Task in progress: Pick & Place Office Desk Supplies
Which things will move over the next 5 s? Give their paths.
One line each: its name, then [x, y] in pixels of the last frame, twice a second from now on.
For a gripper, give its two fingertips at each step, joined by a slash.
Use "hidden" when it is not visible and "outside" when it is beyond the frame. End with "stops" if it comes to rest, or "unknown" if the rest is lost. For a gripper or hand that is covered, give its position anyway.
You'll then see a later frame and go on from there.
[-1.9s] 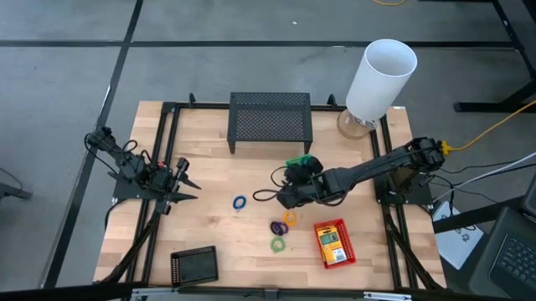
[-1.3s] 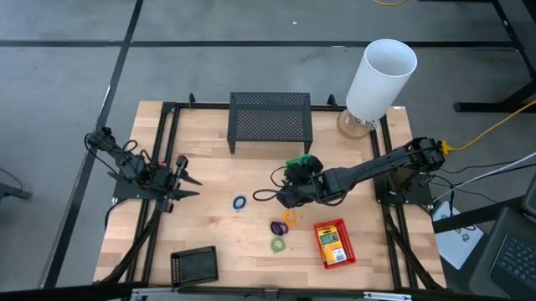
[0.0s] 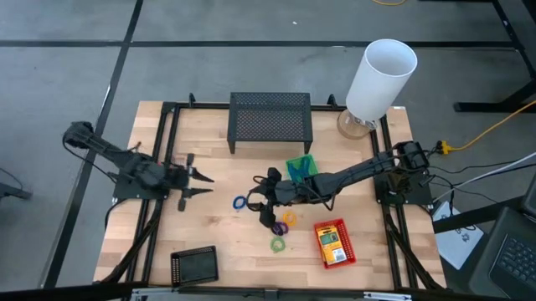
blue hair tie: [240, 202] [240, 202] [240, 202] [240, 203] [242, 204] [239, 205] [232, 215] [219, 232] [195, 257] [198, 268] [200, 263]
robot's left gripper: [215, 181]/[214, 189] [233, 186]/[232, 193] [237, 187]/[237, 194] [243, 192]/[242, 198] [246, 194]/[246, 199] [245, 195]/[245, 196] [244, 200]/[244, 200] [223, 222]/[223, 222] [203, 245]/[203, 245] [205, 258]/[205, 261] [216, 242]/[212, 254]
robot's right gripper: [247, 204]/[250, 191] [248, 206]/[249, 192] [259, 208]/[262, 192] [275, 209]/[280, 193] [280, 201]/[287, 187] [279, 199]/[287, 185] [298, 248]/[291, 231] [325, 227]/[318, 212] [333, 222]/[326, 209] stops

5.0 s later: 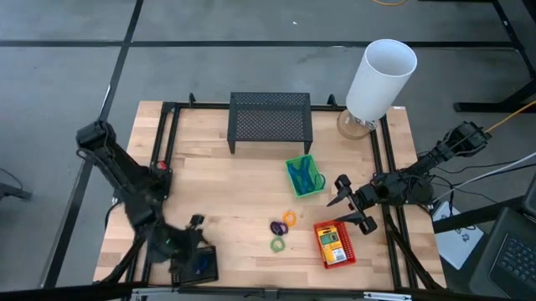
robot's left gripper: [216, 242]/[212, 254] [253, 212]/[249, 223] [274, 220]/[270, 229] [282, 212]/[279, 221] [283, 204]/[281, 213] [280, 209]/[278, 217] [281, 207]/[279, 215] [283, 210]/[281, 216] [274, 216]/[274, 216] [218, 233]/[218, 233] [196, 249]/[196, 249]

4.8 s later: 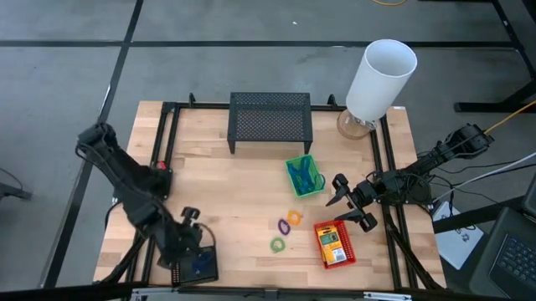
green hair tie: [277, 245] [277, 245] [277, 245] hidden hidden hidden hidden hidden [193, 268] stops
robot's left gripper: [199, 240]/[198, 240] [195, 250]/[193, 256] [228, 233]/[223, 244] [264, 231]/[259, 240] [283, 240]/[276, 247] [279, 235]/[275, 239] [251, 236]/[251, 236] [202, 247]/[202, 247] [191, 262]/[191, 263] [196, 255]/[192, 263] [233, 229]/[228, 238]

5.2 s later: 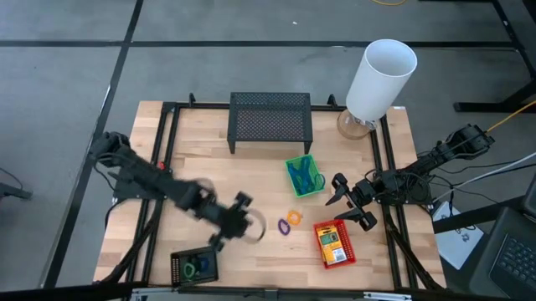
purple hair tie: [284, 227] [284, 227] [284, 227] hidden hidden hidden hidden [205, 270] stops
robot's left gripper: [251, 218]/[247, 226] [277, 212]/[273, 218] [285, 223]/[280, 230] [287, 220]/[283, 225] [261, 232]/[260, 233] [211, 248]/[210, 248] [197, 270]/[197, 270] [208, 258]/[203, 265] [247, 224]/[243, 232] [278, 211]/[273, 218] [296, 216]/[292, 222]

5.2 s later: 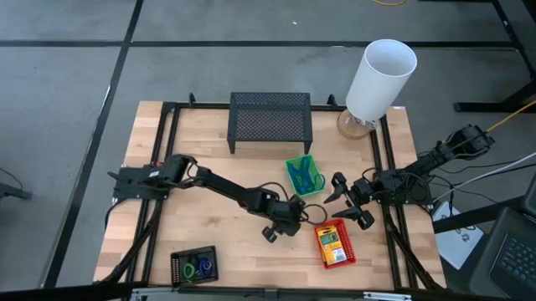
robot's left gripper: [299, 214]/[294, 221] [284, 216]/[281, 220] [253, 240]/[252, 240] [218, 259]/[218, 259] [192, 267]/[191, 267] [189, 267]/[188, 268] [192, 266]/[188, 276] [196, 254]/[193, 265] [196, 247]/[194, 258] [198, 240]/[195, 250] [195, 243]/[193, 253]

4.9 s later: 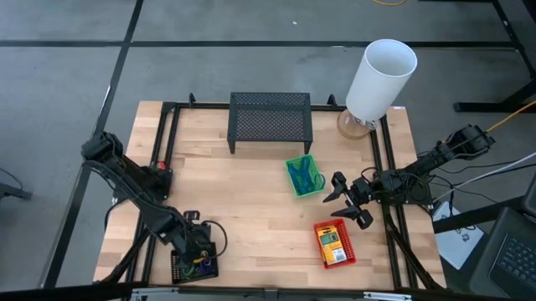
blue hair tie: [204, 262] [204, 257] [224, 235] [231, 192] [239, 149] [246, 114] [246, 111] [247, 112] [248, 114] [248, 117] [249, 119]
green hair tie: [189, 268] [189, 261] [209, 242] [221, 201] [233, 159] [243, 125] [245, 121] [245, 122] [245, 124] stops
purple hair tie: [205, 266] [205, 261] [224, 239] [232, 194] [240, 148] [246, 111] [247, 108] [248, 109] [249, 112] [250, 115] [250, 117]
orange hair tie: [200, 257] [203, 251] [219, 232] [225, 192] [231, 152] [236, 119] stops
black plastic basket: [195, 263] [194, 255] [214, 238] [223, 194] [232, 149] [240, 112] [241, 109] [241, 110] [242, 112] stops
robot's left gripper: [195, 244]/[193, 253] [200, 240]/[199, 244] [215, 228]/[215, 228] [235, 173]/[235, 173] [233, 119]/[233, 119] [231, 107]/[232, 107] [233, 106]/[233, 106] [233, 106]/[233, 106] [232, 106]/[233, 106] [232, 104]/[235, 104] [234, 97]/[236, 99]

